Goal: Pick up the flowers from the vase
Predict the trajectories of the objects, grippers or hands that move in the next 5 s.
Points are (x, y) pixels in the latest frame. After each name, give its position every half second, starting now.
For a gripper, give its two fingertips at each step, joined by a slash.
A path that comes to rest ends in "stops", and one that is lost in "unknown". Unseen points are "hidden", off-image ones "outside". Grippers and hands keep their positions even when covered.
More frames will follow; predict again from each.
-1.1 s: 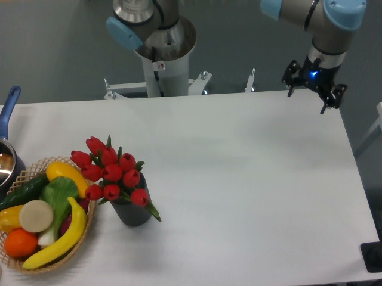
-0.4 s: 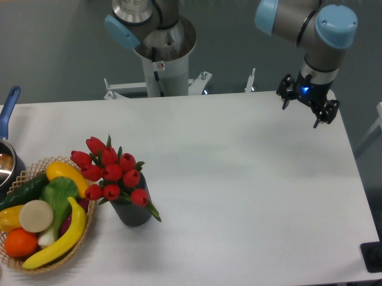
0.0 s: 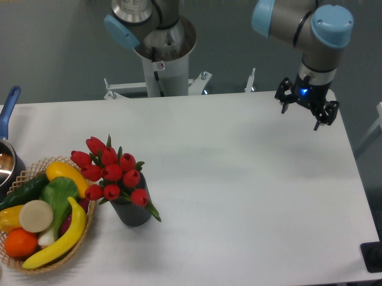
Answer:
red tulip bouquet: (112, 175) (112, 175) (112, 175) (112, 175) (112, 175) (112, 175) (110, 174) (114, 174) (117, 167) (117, 153) (124, 136)
gripper: (317, 127)/(287, 112) (292, 130)/(262, 116) (225, 152)/(194, 133) (148, 160)/(123, 132) (140, 173)/(117, 143) (138, 186)/(116, 155) (120, 184)/(109, 167) (119, 176)/(119, 176) (121, 171)/(121, 171) (121, 159)/(121, 159) (117, 149)/(117, 149)

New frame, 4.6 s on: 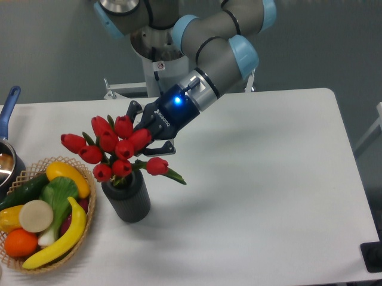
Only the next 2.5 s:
red tulip bouquet: (117, 150) (126, 133) (141, 118) (183, 120) (248, 142) (279, 160)
gripper: (119, 156)/(119, 156) (120, 145)/(120, 145) (132, 129)/(132, 129) (171, 124)/(171, 124) (242, 147)/(242, 147) (279, 155)/(279, 155)

